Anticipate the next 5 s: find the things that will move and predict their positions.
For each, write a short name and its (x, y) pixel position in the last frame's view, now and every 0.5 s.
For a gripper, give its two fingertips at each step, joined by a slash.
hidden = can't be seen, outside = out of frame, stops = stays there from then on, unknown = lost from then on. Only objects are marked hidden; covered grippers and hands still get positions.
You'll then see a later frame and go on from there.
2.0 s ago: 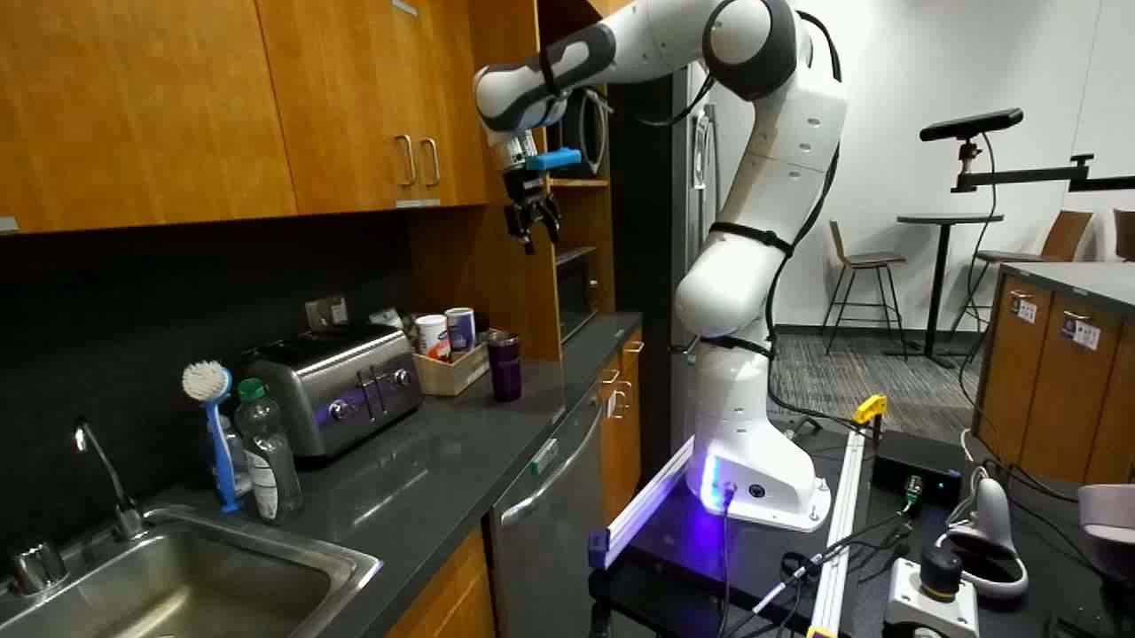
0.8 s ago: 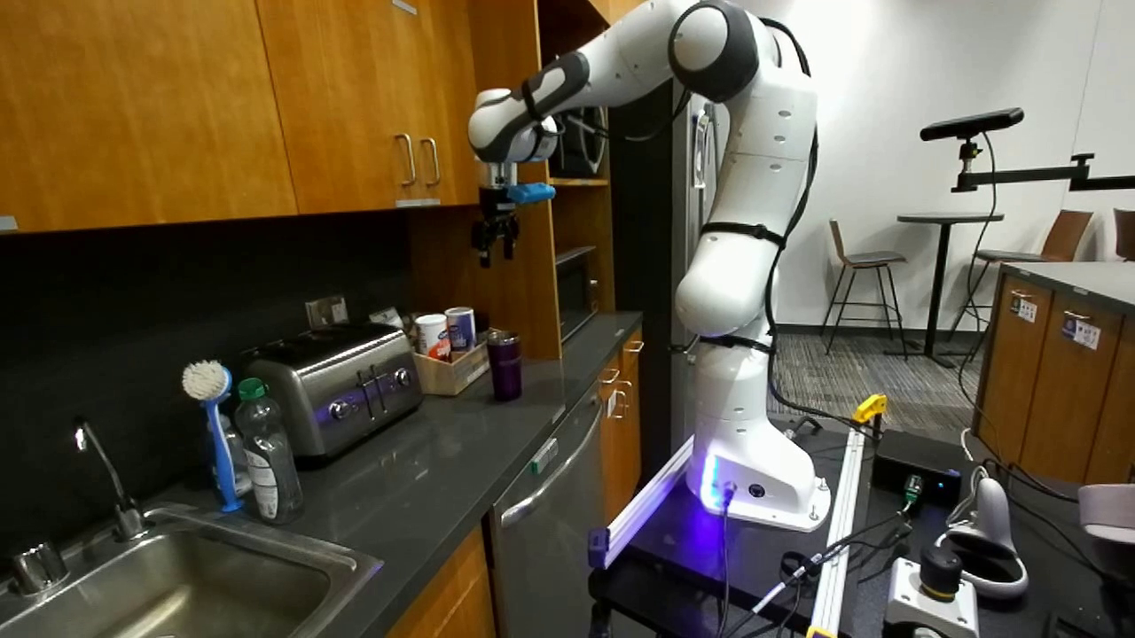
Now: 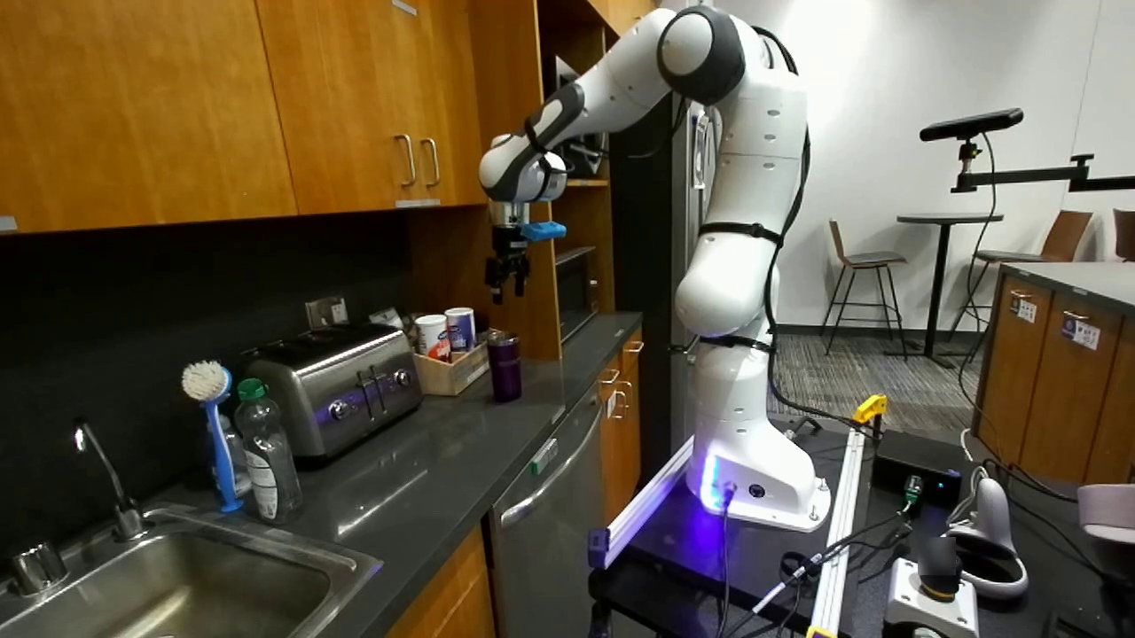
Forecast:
gripper: (519, 296)/(499, 304) (520, 298)/(501, 310) (525, 301)/(507, 314) (515, 319)/(499, 331) (509, 321)/(494, 332) (512, 335)/(498, 345) (510, 338)/(495, 348) (510, 338)/(494, 347) (506, 337)/(491, 348) (523, 340)/(508, 354) (523, 340)/(508, 355)

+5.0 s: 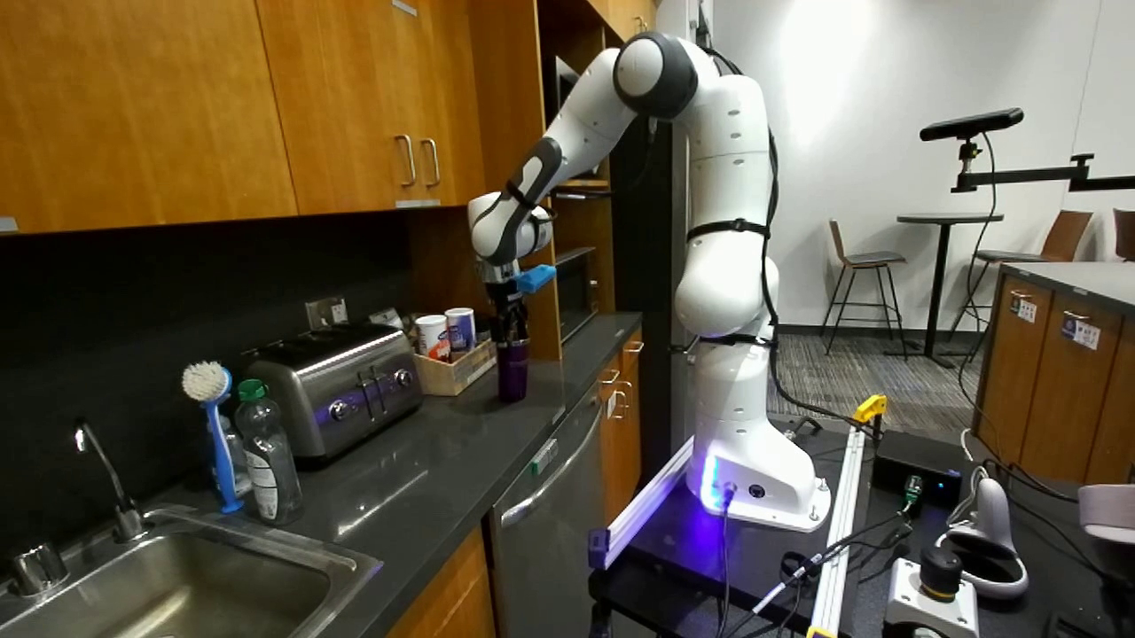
gripper: (523, 340)/(508, 355) (523, 340)/(508, 355) (517, 331)/(504, 351) (515, 334)/(505, 356) (507, 336)/(497, 358) (505, 337)/(495, 359) (503, 338)/(494, 360) (504, 343)/(494, 364) (505, 342)/(495, 365) (508, 347)/(501, 370) (492, 357)/(498, 373)

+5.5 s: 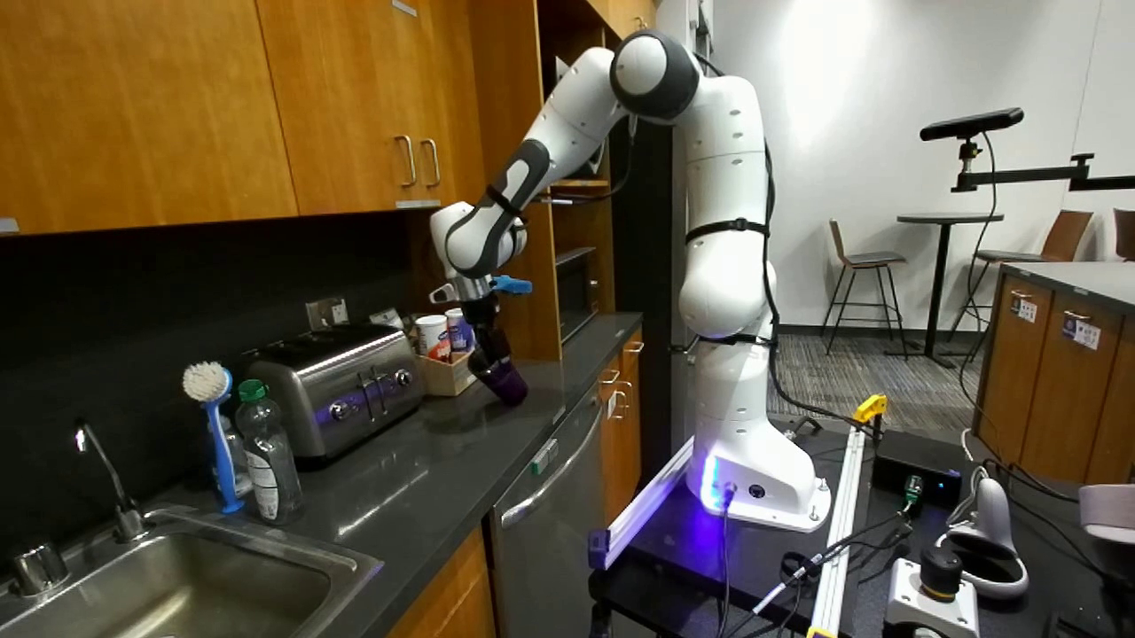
purple tumbler: (498, 376) (498, 377) (497, 376) (491, 381) (485, 387) stops
gripper: (493, 361)/(507, 371) (494, 362)/(508, 371) (487, 360)/(501, 371) (468, 352)/(487, 367) (466, 352)/(487, 368) (466, 352)/(487, 368) (454, 338)/(474, 357) (461, 343)/(479, 360) (455, 344)/(474, 361) (456, 357)/(475, 371) (460, 367)/(478, 379)

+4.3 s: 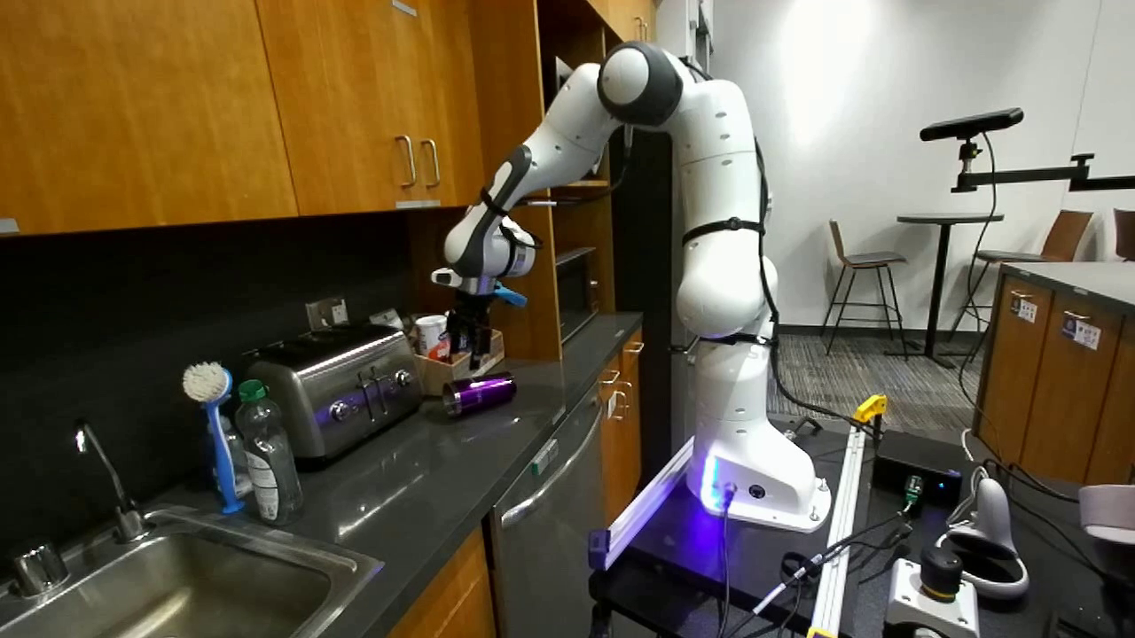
gripper: (455, 353)/(474, 367) (458, 364)/(477, 376) (463, 373)/(482, 383) (466, 380)/(485, 389) (463, 384)/(482, 393) (462, 389)/(482, 398) (463, 393)/(483, 401) (463, 395)/(482, 402) (460, 397)/(481, 402) (457, 396)/(482, 400) (460, 396)/(489, 396)

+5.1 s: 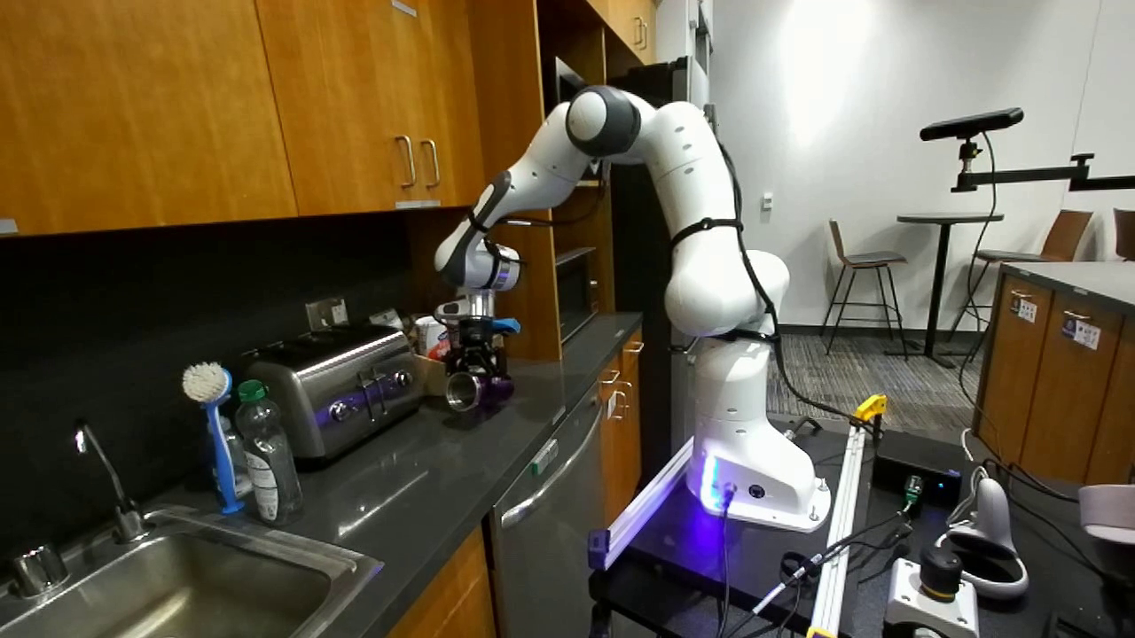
purple tumbler: (477, 388) (483, 382) (491, 372) (498, 366) (504, 360) (504, 359) (495, 362) (488, 362) (482, 362) stops
gripper: (462, 395)/(491, 394) (468, 392)/(501, 387) (474, 383)/(511, 375) (485, 371)/(522, 361) (488, 366)/(525, 354) (489, 363)/(526, 351) (479, 364)/(516, 355) (470, 361)/(508, 355) (463, 359)/(502, 356) stops

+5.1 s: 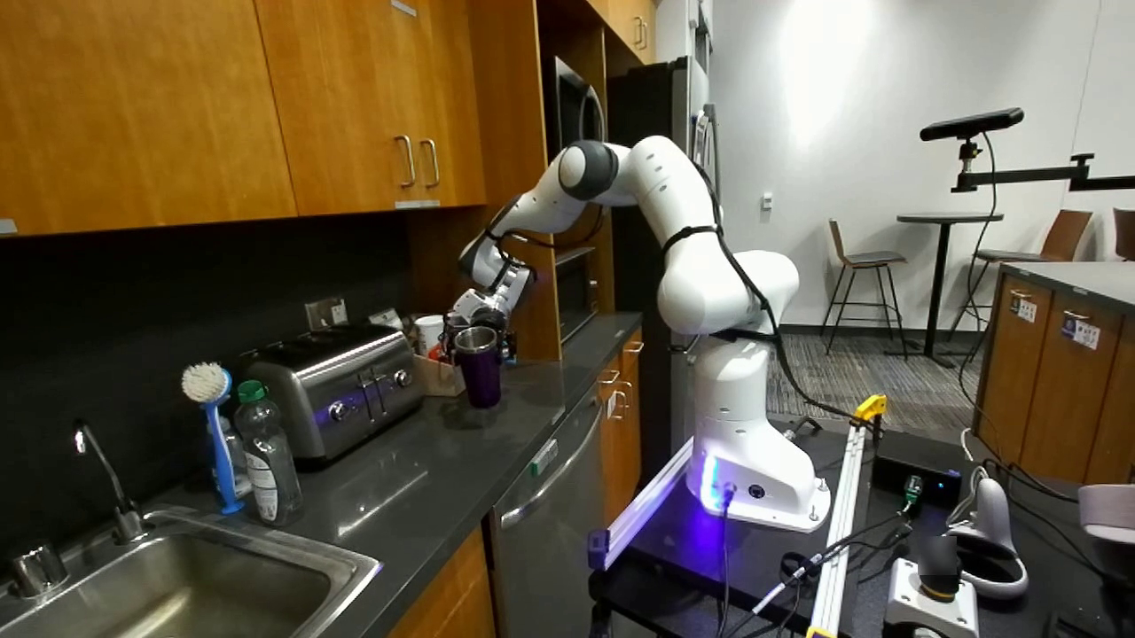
purple tumbler: (479, 367) (483, 371) (484, 378) (484, 380) (482, 384) stops

